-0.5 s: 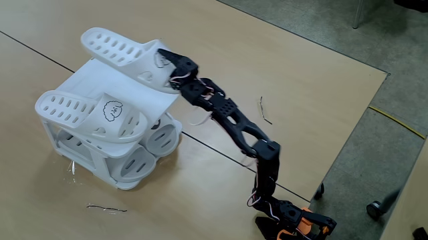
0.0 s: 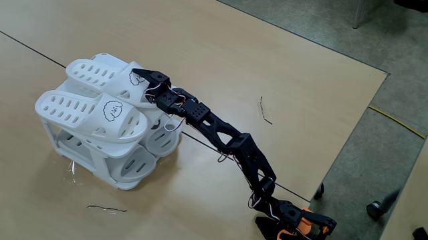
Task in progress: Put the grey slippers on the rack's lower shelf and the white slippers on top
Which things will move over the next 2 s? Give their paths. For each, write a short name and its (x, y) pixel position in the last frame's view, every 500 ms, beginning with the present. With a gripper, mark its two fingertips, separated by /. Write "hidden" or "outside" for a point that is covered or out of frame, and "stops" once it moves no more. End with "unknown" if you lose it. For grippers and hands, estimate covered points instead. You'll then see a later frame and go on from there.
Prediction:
gripper: (134, 72)/(134, 72) (144, 74)/(144, 87) (181, 71)/(180, 72) (252, 109)/(251, 109) (308, 152)/(307, 152)

